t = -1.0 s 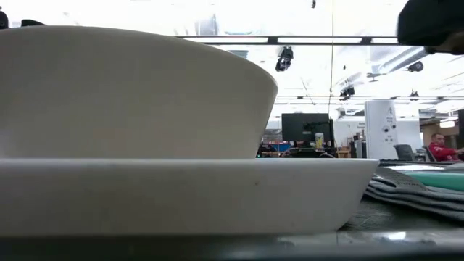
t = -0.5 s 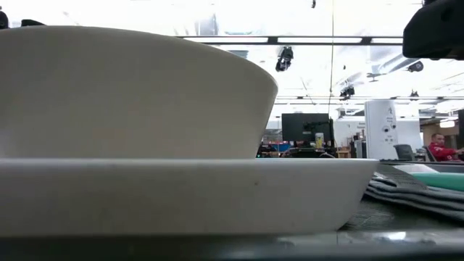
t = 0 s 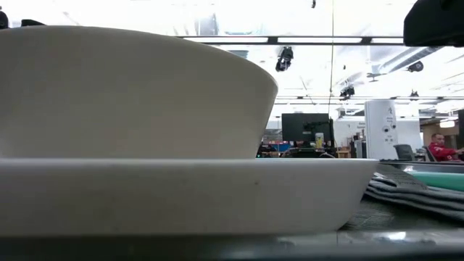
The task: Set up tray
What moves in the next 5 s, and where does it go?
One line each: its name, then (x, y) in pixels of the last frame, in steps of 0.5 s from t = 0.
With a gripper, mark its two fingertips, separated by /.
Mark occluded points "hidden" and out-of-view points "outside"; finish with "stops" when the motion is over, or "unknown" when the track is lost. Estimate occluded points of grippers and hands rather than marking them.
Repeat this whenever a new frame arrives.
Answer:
robot's right gripper: outside outside (355, 92)/(355, 92) (293, 30)/(294, 29) (340, 19)/(340, 19) (348, 14)/(348, 15) outside (331, 31)/(332, 31) outside (336, 10)/(335, 11) (325, 44)/(325, 45)

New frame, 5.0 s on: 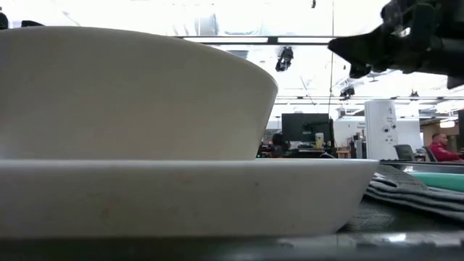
robot's right gripper: (325, 44)/(325, 45) (340, 51)/(339, 52) (355, 62)/(353, 63) (370, 62)/(369, 63) (375, 64)/(373, 64) stops

